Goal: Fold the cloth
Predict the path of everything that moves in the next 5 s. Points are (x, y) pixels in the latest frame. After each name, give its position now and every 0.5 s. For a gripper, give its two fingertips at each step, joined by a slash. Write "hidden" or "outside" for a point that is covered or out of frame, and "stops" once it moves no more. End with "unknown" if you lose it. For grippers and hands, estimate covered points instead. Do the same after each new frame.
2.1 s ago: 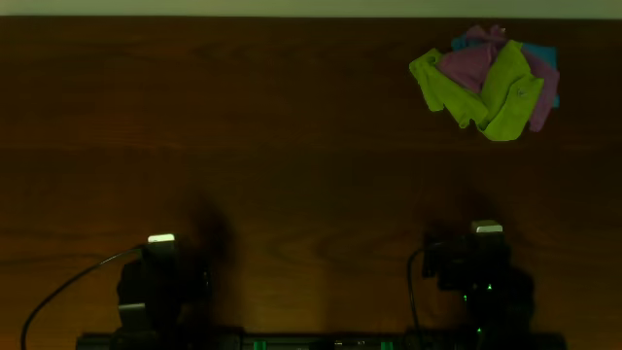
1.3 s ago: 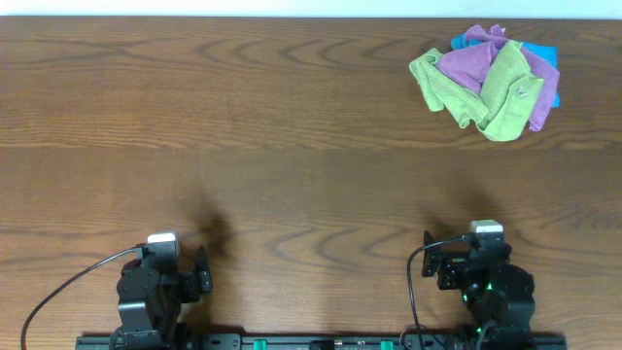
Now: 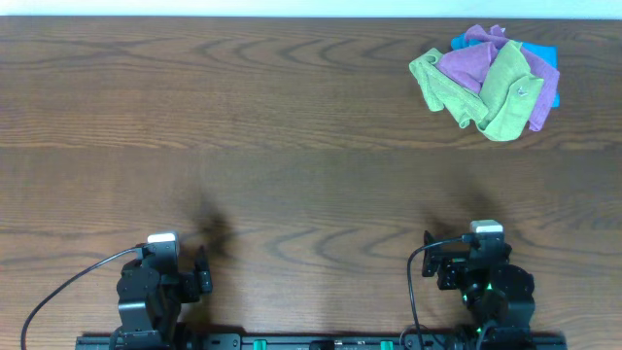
robot's right gripper: (427, 234)/(475, 232) (429, 228)/(477, 228) (440, 190)/(493, 190) (455, 156)/(511, 159) (459, 120)/(515, 126) (440, 92)/(490, 97) (456, 72)/(503, 82) (490, 42)/(535, 58) (522, 58)/(560, 80) (513, 70)/(542, 92) (512, 78)/(532, 95)

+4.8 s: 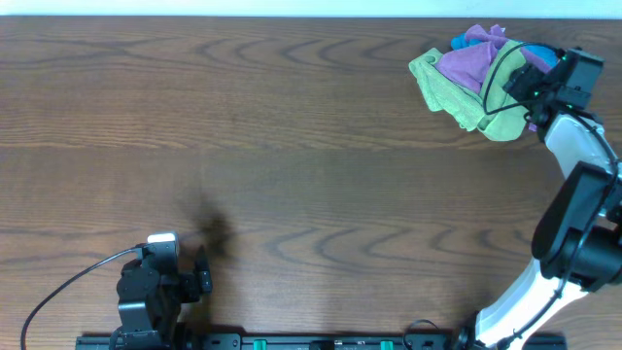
green cloth with white label: (502, 96) (502, 96) (501, 98) (499, 98) (497, 92) (485, 92) (470, 93) (385, 117) (327, 133) (311, 137) (295, 142)
plain green cloth: (436, 82) (436, 82) (436, 82) (436, 82) (436, 82) (434, 89) (431, 97) stops
purple cloth: (469, 67) (469, 67) (469, 67) (469, 67) (468, 67) (464, 74) (459, 83) (454, 89) stops
robot's left gripper: (154, 252)/(202, 250) (154, 252)/(202, 250) (154, 252)/(202, 250) (154, 252)/(202, 250) (154, 252)/(202, 250) (154, 252)/(202, 250) (154, 252)/(202, 250) (154, 252)/(202, 250) (154, 252)/(202, 250) (166, 249)/(213, 251) (186, 230)/(230, 239)
robot's right gripper: (514, 74)/(535, 92) (515, 82)/(527, 93) (504, 93)/(517, 104) (505, 93)/(505, 93) (528, 70)/(528, 70) (546, 61)/(546, 61) (489, 57)/(489, 57) (360, 77)/(360, 77) (276, 101)/(276, 101) (336, 81)/(351, 78) (350, 97)/(378, 97)

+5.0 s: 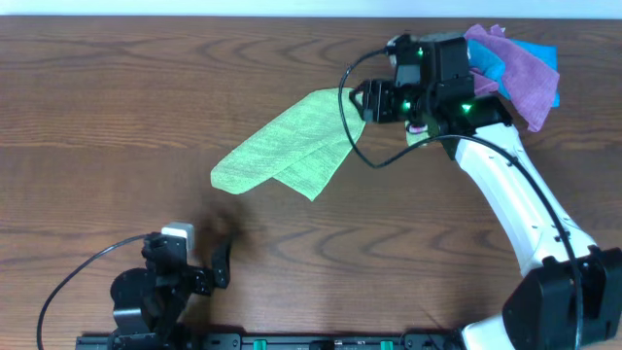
robot's left gripper: (186, 230)/(230, 239) (187, 214)/(228, 209) (201, 185)/(233, 165) (217, 194)/(244, 170) (209, 190)/(239, 169) (210, 176)/(239, 157) (232, 170)/(234, 168) (239, 156)/(240, 156) (240, 132)/(240, 132) stops
robot's right gripper: (350, 97)/(378, 97) (344, 130)/(373, 131) (341, 138)/(369, 139) (341, 139)/(368, 140) (341, 139)/(368, 141) (341, 139)/(368, 141) (342, 140)/(368, 141) (338, 169)/(364, 170) (309, 191)/(330, 192) (292, 195)/(312, 199) (285, 186)/(303, 190)

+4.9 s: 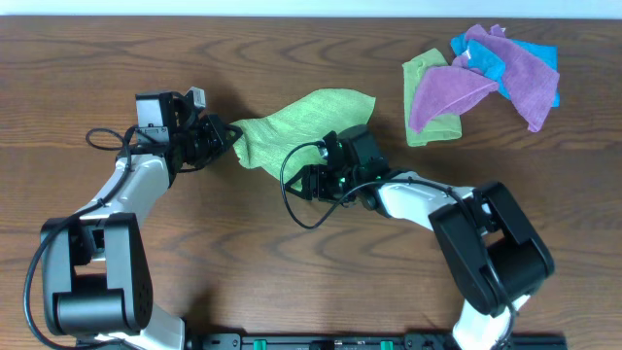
green cloth with white label: (305, 137) (305, 136) (305, 135) (301, 128) (297, 142) (294, 158) (299, 188) (296, 192) (288, 178) (282, 159) (281, 153)
robot's left gripper: (241, 132)/(241, 132) (242, 133)/(243, 132) (238, 132)/(239, 132) (229, 115)/(230, 114) (236, 120)/(236, 119) (237, 144)/(237, 143) (235, 167)/(236, 166) (228, 176)/(228, 175) (220, 146)/(221, 146) (220, 117)/(222, 116) (203, 96)/(230, 86)
robot's right gripper: (286, 188)/(305, 192) (289, 182)/(302, 184) (309, 180)/(309, 180) (335, 167)/(335, 167) (353, 148)/(353, 148) (365, 158)/(365, 158) (377, 178)/(377, 178) (368, 170)/(368, 170) (353, 141)/(353, 141) (338, 114)/(338, 114) (332, 97)/(352, 94)

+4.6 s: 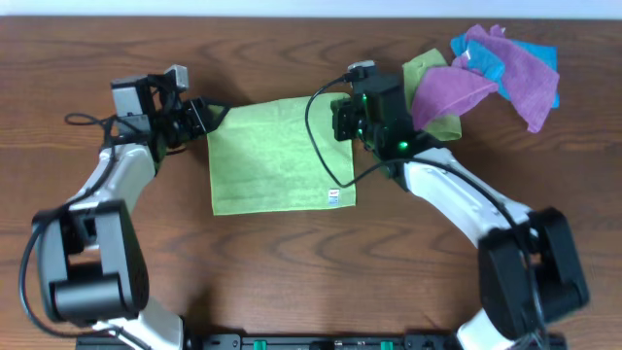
robot's left gripper: (216, 110)/(229, 105) (203, 97)/(230, 86) (204, 142)/(229, 124) (202, 196)/(230, 173) (202, 214)/(229, 192) (206, 205)/(231, 181) (228, 203)/(249, 184) (237, 203)/(238, 202) (239, 202)/(239, 201) stops
robot's right gripper: (331, 102)/(341, 101) (334, 104)/(355, 101) (343, 156)/(371, 152) (364, 166)/(392, 170) (360, 171)/(387, 175) (360, 171)/(385, 176) (359, 171)/(384, 175) (359, 170)/(384, 174) (358, 175)/(381, 180) (344, 180)/(365, 185) (339, 181)/(358, 186)

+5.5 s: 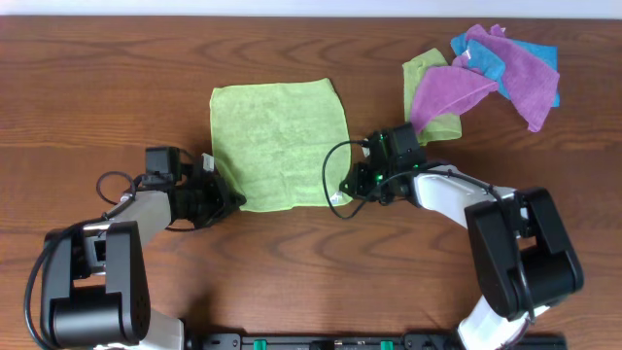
green cloth with white label: (282, 147) (283, 162) (283, 163) (283, 164) (280, 157) (279, 154) stops
robot's left gripper: (244, 201)/(244, 201) (249, 224)/(249, 224) (245, 241)/(245, 241) (239, 212)/(239, 212) (229, 183)/(229, 183) (228, 159)/(228, 158) (229, 148)/(230, 147) (229, 152)/(231, 151) (224, 143)/(234, 137) (213, 126)/(223, 120) (200, 135)/(210, 128)
robot's right gripper: (341, 188)/(341, 188) (349, 198)/(349, 198) (358, 218)/(358, 218) (353, 176)/(353, 176) (343, 153)/(343, 153) (338, 143)/(338, 143) (338, 132)/(338, 132) (334, 135)/(336, 135) (333, 138)/(340, 138) stops

